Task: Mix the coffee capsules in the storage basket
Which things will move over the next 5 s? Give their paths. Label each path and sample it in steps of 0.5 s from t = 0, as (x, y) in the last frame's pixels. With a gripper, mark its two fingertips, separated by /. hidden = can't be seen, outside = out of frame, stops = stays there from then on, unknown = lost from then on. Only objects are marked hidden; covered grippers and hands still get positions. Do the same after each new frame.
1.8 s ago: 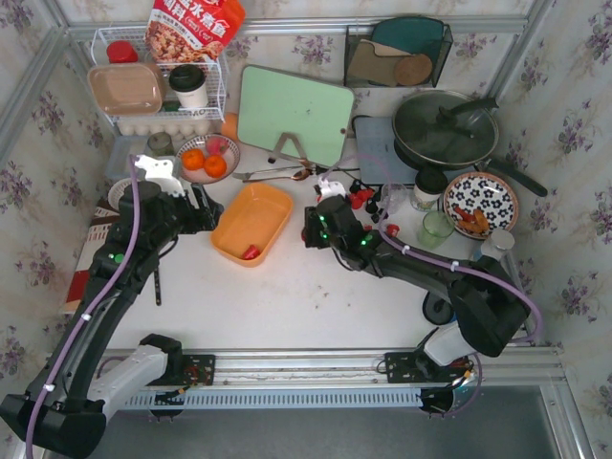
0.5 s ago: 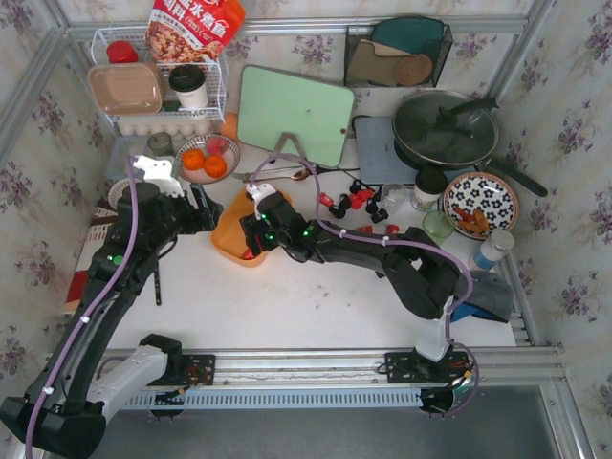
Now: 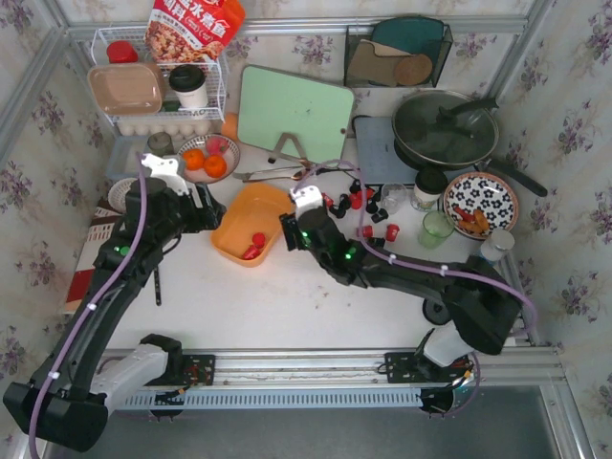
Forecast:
robot's left gripper: (199, 209)/(224, 207) (233, 213)/(255, 212) (292, 211)/(314, 217) (311, 223)/(331, 230) (311, 218)/(330, 226) (315, 222)/(323, 225) (316, 208)/(325, 210) (286, 189)/(304, 192) (318, 215)/(337, 218) (313, 225)/(328, 229) (314, 223)/(321, 225)
robot's right gripper: (287, 227)/(309, 218) (344, 224)/(380, 219) (379, 233)/(415, 235) (382, 230)/(417, 234) (377, 231)/(412, 234) stops

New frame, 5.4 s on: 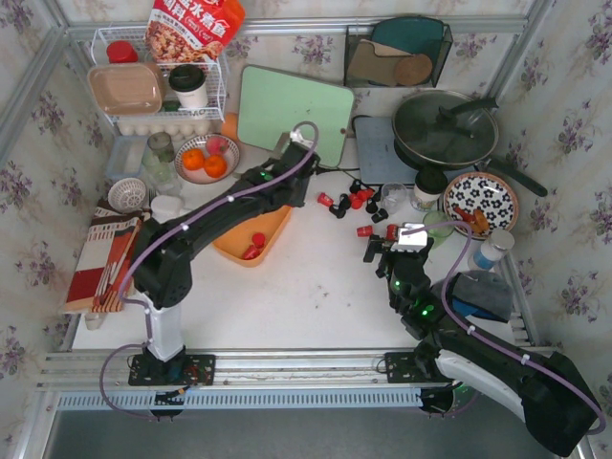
red coffee capsule: hidden (259, 219) (248, 236) (245, 242) (244, 245) hidden hidden (244, 245) stops
black coffee capsule: (383, 272) (383, 272) hidden hidden hidden hidden hidden hidden hidden hidden (251, 253)
robot's left gripper: (290, 194)/(298, 196) (258, 214)/(266, 215) (246, 232)/(255, 233) (242, 231)/(258, 231) (244, 226)/(260, 227) (245, 232)/(263, 234) (246, 238)/(264, 240) (230, 234)/(249, 237) (226, 235)/(245, 237) stops
robot's right gripper: (373, 234)/(408, 235) (369, 232)/(404, 233) (363, 235)/(396, 239) (372, 261)/(401, 275) (377, 260)/(400, 272) (380, 261)/(396, 270) (379, 263)/(391, 270) (373, 250)/(383, 256) (293, 208)/(305, 209) (252, 225)/(263, 222) (245, 229)/(265, 223)

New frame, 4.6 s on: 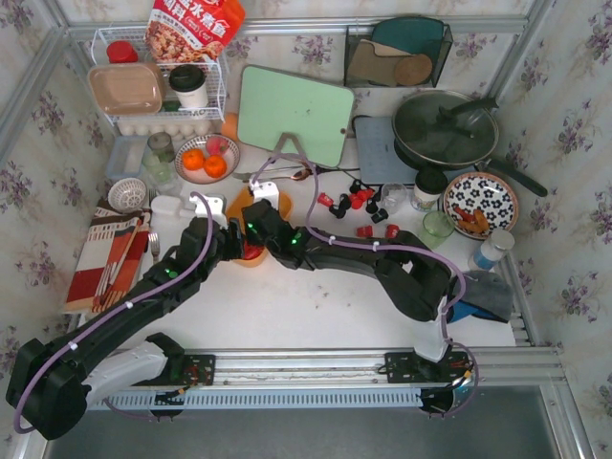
robot's right gripper: (248, 228)/(262, 224) (249, 228)/(270, 222) (311, 224)/(332, 224) (354, 234)/(376, 239) (371, 242)/(393, 247) (364, 239)/(386, 241) (361, 231)/(376, 233) (271, 211)/(286, 206) (249, 224)/(264, 219) (252, 229)/(268, 223) (252, 230)/(270, 224)

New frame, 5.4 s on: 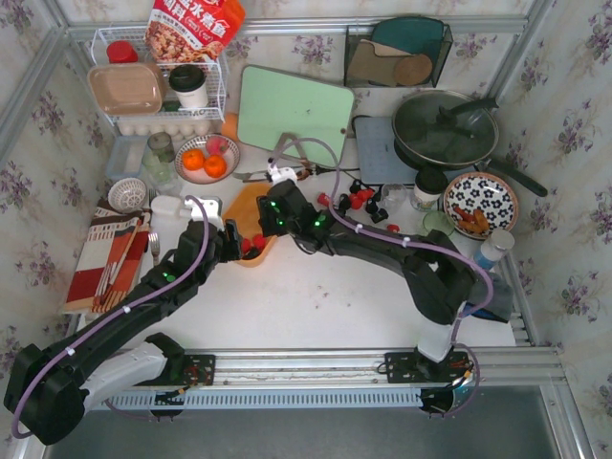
robot's left gripper: (222, 237)/(241, 237) (223, 238)/(242, 239) (233, 235)/(252, 236) (230, 227)/(260, 222) (279, 200)/(309, 200) (302, 190)/(329, 195) (316, 189)/(339, 201) (318, 189)/(336, 200) (319, 194)/(331, 200) (313, 183)/(326, 188) (266, 189)/(280, 192)
robot's right gripper: (262, 222)/(281, 216) (303, 212)/(337, 204) (347, 215)/(384, 213) (384, 227)/(420, 230) (412, 222)/(446, 235) (406, 228)/(440, 239) stops

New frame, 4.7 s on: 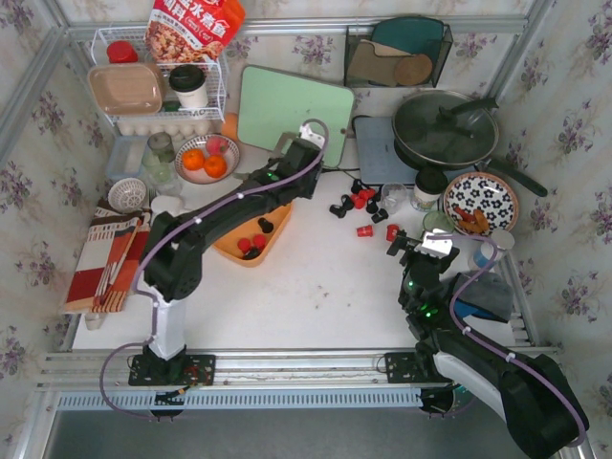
robot's left gripper: (294, 179)/(308, 185) (251, 200)/(265, 200) (239, 207)/(259, 204) (244, 202)/(264, 198) (279, 190)/(300, 192) (321, 193)/(341, 201) (332, 201)/(351, 208) (328, 209)/(346, 215) (332, 209)/(344, 214) (324, 203)/(336, 208) (269, 192)/(283, 194)

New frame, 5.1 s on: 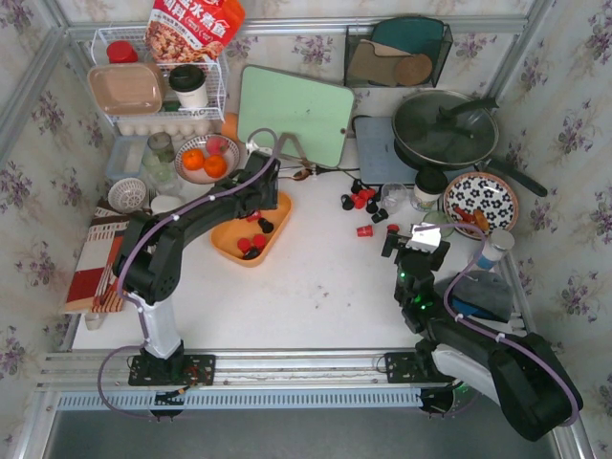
robot's left gripper: (258, 201)/(272, 202) (249, 205)/(270, 204) (252, 200)/(283, 200) (283, 188)/(314, 194) (339, 202)/(363, 209) (348, 228)/(370, 235) (351, 227)/(374, 237) (356, 222)/(375, 231) (347, 227)/(361, 234) (318, 199)/(333, 204) (257, 195)/(273, 196)

